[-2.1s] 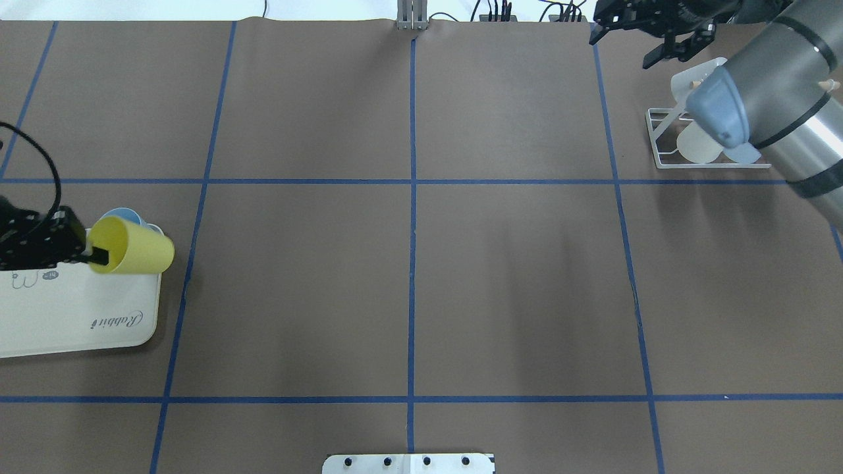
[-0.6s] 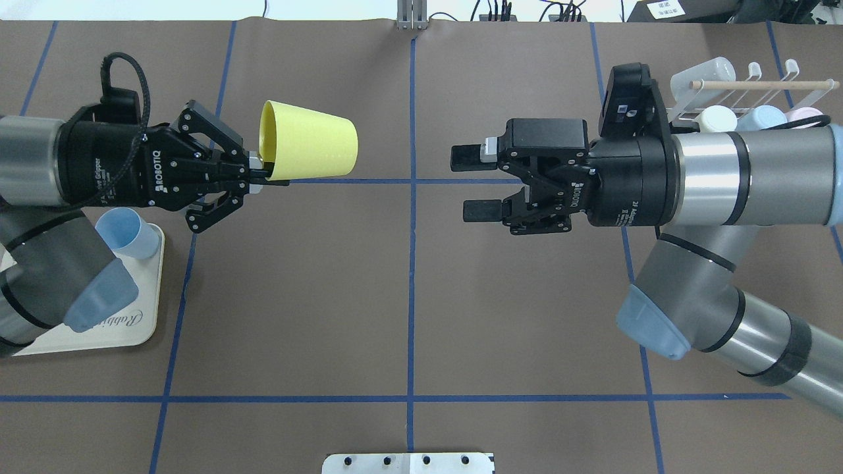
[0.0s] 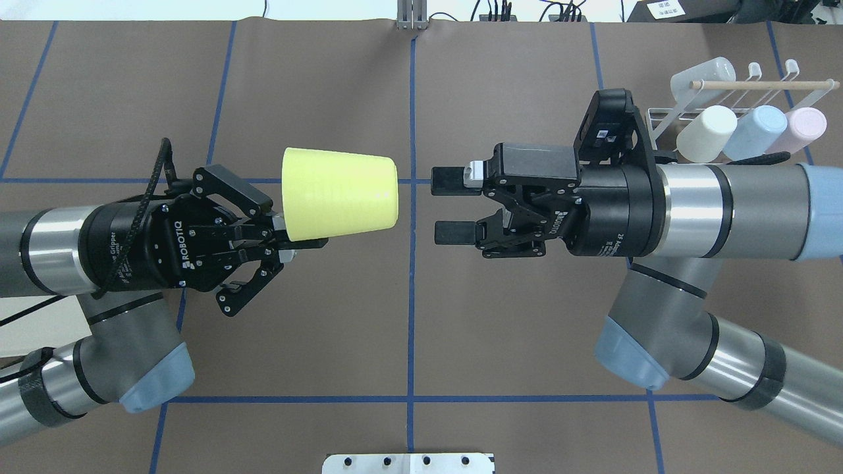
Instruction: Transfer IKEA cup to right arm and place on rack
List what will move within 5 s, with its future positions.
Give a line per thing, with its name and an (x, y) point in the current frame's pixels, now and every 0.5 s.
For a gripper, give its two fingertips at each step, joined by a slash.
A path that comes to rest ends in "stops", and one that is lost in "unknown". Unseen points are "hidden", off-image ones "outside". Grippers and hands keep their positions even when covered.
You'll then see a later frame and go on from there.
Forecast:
yellow cup: (339, 194) (344, 194) (346, 195) (345, 204) (347, 208) (352, 217) (350, 216) (355, 210) (412, 137) (533, 37) (647, 1)
robot's left gripper: (325, 236)/(325, 234) (336, 237)/(335, 234) (334, 240)/(334, 237) (334, 249)/(333, 246) (338, 255)/(337, 252) (340, 260)/(340, 257) (340, 260)/(340, 257) (330, 270)/(319, 217) (273, 240)/(243, 167) (264, 183)/(258, 131) (251, 162)/(254, 115)
robot's right gripper: (431, 183)/(435, 229) (397, 198)/(402, 246) (388, 188)/(393, 237) (385, 179)/(390, 230) (382, 177)/(386, 228) (379, 178)/(384, 228) (372, 185)/(376, 223) (375, 181)/(379, 218) (438, 108)/(439, 145) outside/(565, 20) outside

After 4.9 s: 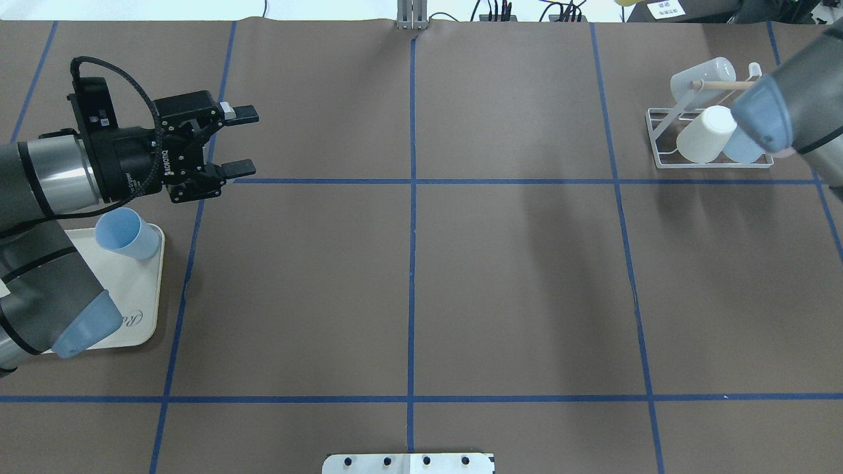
yellow cup: (630, 0) (690, 5) (750, 9) (780, 19) (779, 33) (779, 47) (774, 56) (769, 71) (754, 83) (746, 87) (746, 87)
robot's left gripper: (254, 164)/(257, 117) (247, 163)/(252, 117) (247, 165)/(253, 120) (247, 165)/(253, 120) (248, 164)/(253, 119) (248, 164)/(253, 119) (248, 163)/(254, 118) (248, 163)/(253, 117) (248, 163)/(253, 118) (234, 152)/(240, 106) (143, 130)/(166, 100)
robot's right gripper: outside outside outside (772, 8)/(807, 7) (774, 30)/(807, 30) (769, 36)/(803, 36) (765, 44)/(798, 43) (759, 57)/(791, 56) (741, 71)/(774, 70) (735, 60)/(779, 57) (740, 30)/(787, 28)

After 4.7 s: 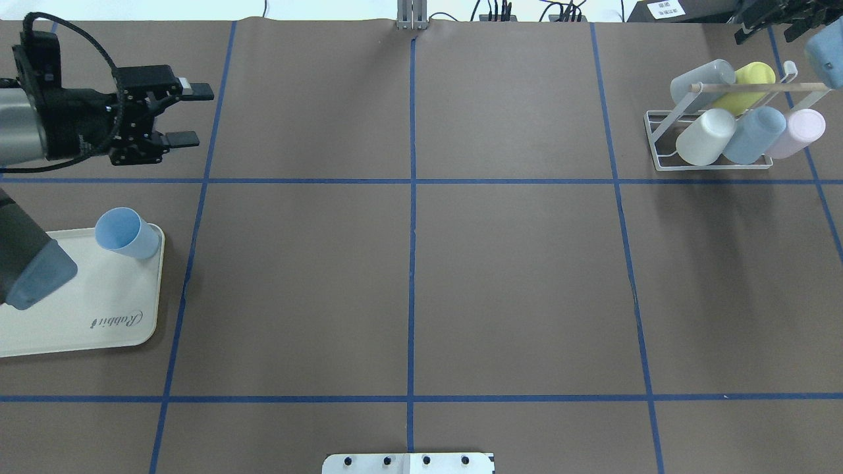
light blue cup: (126, 233) (126, 233) (126, 233) (126, 233) (126, 233) (130, 234) (127, 215) (212, 178) (300, 146) (336, 121) (337, 98)
robot's left gripper: (195, 136)/(209, 94) (108, 137)/(140, 117) (50, 191)/(95, 183) (55, 233)/(102, 227) (80, 239)/(118, 234) (106, 237)/(118, 236) (109, 221)/(110, 221) (182, 174)/(183, 174) (283, 166)/(284, 165) (322, 151)/(323, 150) (321, 121)/(321, 119)
robot's right gripper: (738, 42)/(783, 39) (742, 28)/(790, 26) (744, 41)/(794, 42) (741, 78)/(792, 80) (732, 89)/(782, 91) (727, 93)/(777, 95) (724, 91)/(774, 93) (657, 106)/(708, 113) (528, 127)/(578, 150) (481, 102)/(518, 148) (472, 75)/(494, 134)

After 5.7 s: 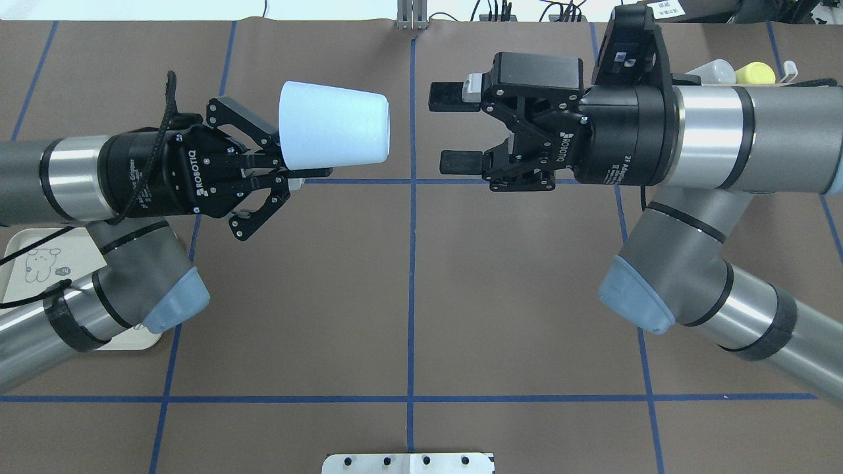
light blue cup: (333, 126) (348, 150) (353, 152) (356, 151) (358, 151) (357, 151) (364, 140) (415, 110) (531, 70) (647, 29) (738, 3)
robot's left gripper: (336, 178)/(335, 176) (349, 196)/(348, 193) (353, 193)/(353, 190) (358, 193)/(358, 190) (358, 193)/(358, 190) (359, 199)/(356, 185) (347, 229)/(330, 150) (278, 215)/(252, 141) (238, 170)/(233, 119) (166, 137)/(181, 107) (71, 89)/(107, 74)
robot's right gripper: (422, 104)/(432, 163) (403, 112)/(414, 170) (387, 119)/(399, 177) (379, 123)/(391, 177) (376, 126)/(387, 176) (374, 127)/(385, 174) (374, 128)/(384, 170) (411, 97)/(422, 133) (501, 49)/(526, 69) outside/(675, 0) outside

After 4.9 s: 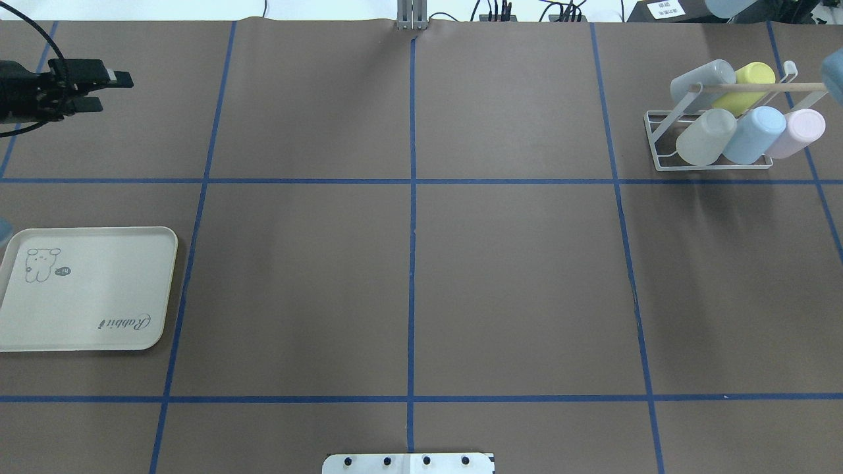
light blue cup: (730, 0) (761, 9) (791, 19) (813, 32) (808, 48) (804, 55) (790, 68) (781, 76) stops
robot's left gripper: (99, 101)/(128, 80) (5, 80)/(55, 82) outside/(4, 105) outside/(0, 118) outside/(1, 119) outside/(2, 118) outside/(3, 117) outside outside outside outside
robot's right gripper: outside outside outside (812, 20)/outside (803, 39)/(836, 37) (800, 50)/(833, 48) (793, 62)/(834, 58) (797, 52)/outside outside outside outside

